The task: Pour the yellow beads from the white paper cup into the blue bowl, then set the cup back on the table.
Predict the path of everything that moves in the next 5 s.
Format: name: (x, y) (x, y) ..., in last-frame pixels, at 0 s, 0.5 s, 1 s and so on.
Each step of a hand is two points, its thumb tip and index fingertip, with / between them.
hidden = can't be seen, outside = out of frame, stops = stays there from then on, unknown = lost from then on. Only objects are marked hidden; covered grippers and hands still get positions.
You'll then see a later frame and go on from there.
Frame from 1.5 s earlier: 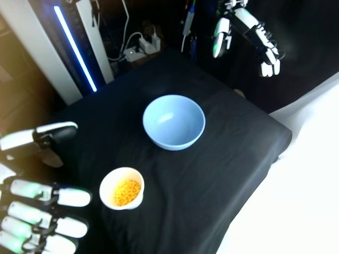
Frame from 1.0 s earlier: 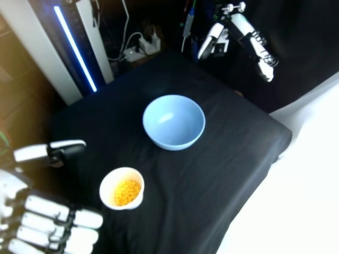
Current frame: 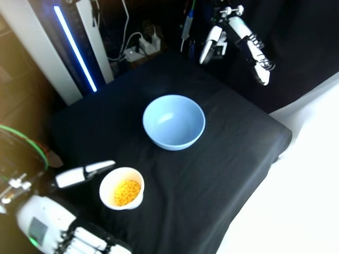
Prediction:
white paper cup: (122, 188) (122, 189) (122, 190) (122, 188) (126, 189) (126, 183) (126, 177) (129, 178) (140, 163) (148, 148) (156, 133)
yellow beads: (127, 193) (127, 193) (127, 193) (127, 193) (129, 193) (128, 189) (127, 185) (132, 183) hidden hidden hidden
left robot hand: (114, 164)/(131, 252) (121, 163)/(140, 251) (128, 162)/(149, 249) (132, 161)/(153, 224) (137, 164)/(159, 213) (135, 161)/(158, 204) (132, 157)/(157, 195) (131, 162)/(148, 190) (140, 152)/(163, 177) (147, 144)/(174, 162) (154, 136)/(183, 147)
right robot hand: (202, 63)/(264, 84) (201, 64)/(263, 85) (200, 65)/(262, 86) (203, 67)/(263, 86) (200, 67)/(261, 88) (201, 68)/(260, 89) (201, 69)/(260, 91) (201, 70)/(259, 92) (200, 69)/(258, 92) stops

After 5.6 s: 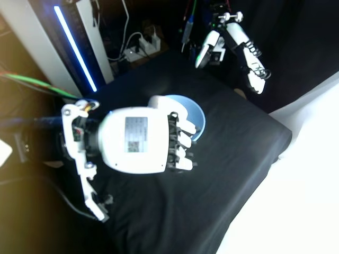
white paper cup: (165, 116) (166, 115) (167, 114) (166, 113) (163, 111) (140, 137) (112, 168) (95, 181) (102, 182) (109, 187) (114, 193)
left robot hand: (162, 126)/(195, 129) (163, 128)/(195, 127) (163, 130)/(196, 125) (160, 125)/(195, 125) (154, 116)/(194, 126) (136, 135)/(171, 152) (122, 152)/(146, 182) (128, 159)/(133, 196) (135, 160)/(138, 195) (137, 166)/(142, 198) (138, 173)/(146, 203)

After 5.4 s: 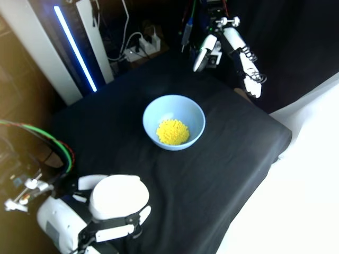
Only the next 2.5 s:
white paper cup: (118, 198) (121, 196) (127, 196) (141, 182) (145, 190) (144, 188)
left robot hand: (139, 178)/(149, 207) (140, 174)/(159, 218) (133, 158)/(162, 236) (136, 169)/(160, 225) (121, 159)/(145, 253) (86, 125)/(85, 191)
right robot hand: (195, 71)/(256, 97) (195, 71)/(255, 97) (195, 71)/(255, 97) (195, 71)/(255, 97) (197, 71)/(256, 97) (208, 29)/(293, 42)

